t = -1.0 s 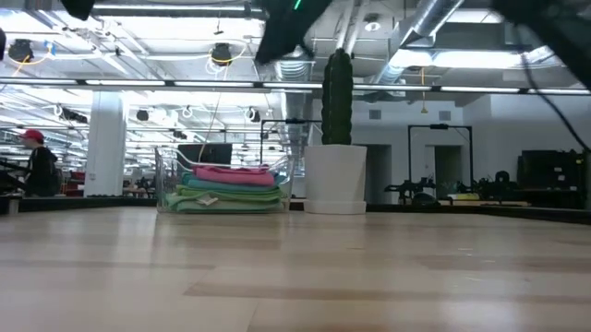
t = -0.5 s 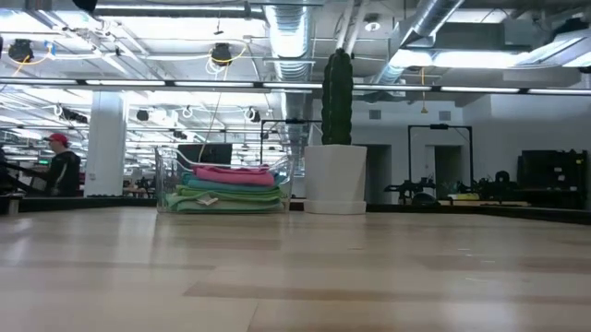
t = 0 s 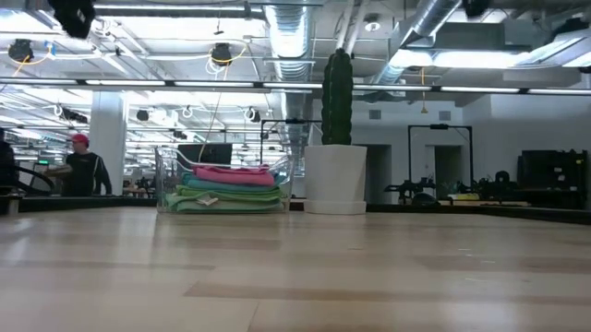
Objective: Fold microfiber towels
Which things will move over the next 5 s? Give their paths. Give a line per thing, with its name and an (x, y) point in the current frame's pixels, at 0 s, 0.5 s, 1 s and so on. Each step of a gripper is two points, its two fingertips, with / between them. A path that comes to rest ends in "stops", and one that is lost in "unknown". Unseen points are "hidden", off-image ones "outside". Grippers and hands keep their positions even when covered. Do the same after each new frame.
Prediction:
robot's left gripper: outside (122, 50)/(113, 34) (120, 67)/(108, 53) (122, 68)/(110, 57) stops
robot's right gripper: outside (449, 18)/(445, 27) (459, 56)/(454, 64) (458, 98)/(455, 104) (459, 105)/(455, 111) stops

